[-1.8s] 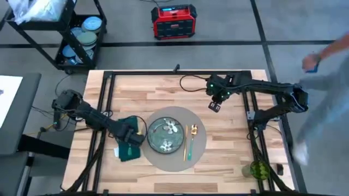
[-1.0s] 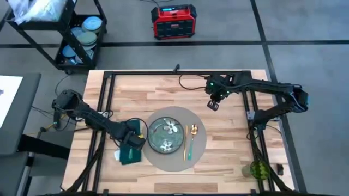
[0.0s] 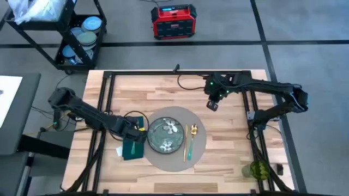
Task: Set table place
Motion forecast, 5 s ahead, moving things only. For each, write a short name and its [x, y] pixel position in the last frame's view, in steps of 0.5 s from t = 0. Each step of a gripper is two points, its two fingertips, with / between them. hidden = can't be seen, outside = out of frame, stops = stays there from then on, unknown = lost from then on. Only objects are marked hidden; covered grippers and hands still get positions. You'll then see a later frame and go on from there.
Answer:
green drinking glass: [256, 170] [256, 170] [256, 170] [256, 171] [256, 171] [256, 172] [246, 155] [215, 112] [201, 100] [207, 98] [213, 96]
left gripper: [131, 138]/[137, 137] [125, 124]/[131, 121] [127, 121]/[134, 118] [129, 121]/[135, 118] [130, 121]/[137, 119] [131, 121]/[138, 119] [131, 121]/[138, 119] [130, 120]/[136, 118] [129, 118]/[135, 116] [127, 115]/[133, 112] [125, 112]/[131, 109]
right gripper: [210, 102]/[214, 105] [227, 123]/[233, 125] [250, 143]/[256, 143] [253, 152]/[259, 151] [256, 160]/[262, 159] [259, 169]/[265, 167] [249, 154]/[253, 154] [218, 114]/[222, 116] [203, 101]/[206, 103] [209, 97]/[211, 101] [214, 94]/[215, 98]

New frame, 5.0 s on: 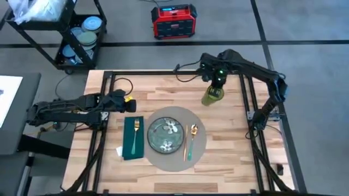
green drinking glass: [213, 96] [206, 96] [202, 97] [203, 99] stops
left gripper: [125, 112]/[131, 109] [125, 112]/[131, 109] [125, 112]/[131, 109] [125, 112]/[131, 109] [125, 112]/[131, 109] [131, 107]/[136, 104] [138, 99]/[141, 97] [135, 97]/[137, 94] [134, 97]/[135, 95] stops
right gripper: [214, 94]/[215, 98] [207, 94]/[208, 98] [202, 95]/[202, 99] [203, 97]/[203, 101] [203, 98]/[203, 103] [202, 96]/[203, 102] [206, 99]/[206, 104] [214, 111]/[215, 116] [219, 113]/[219, 119] [220, 110]/[219, 115] [220, 109]/[219, 113]

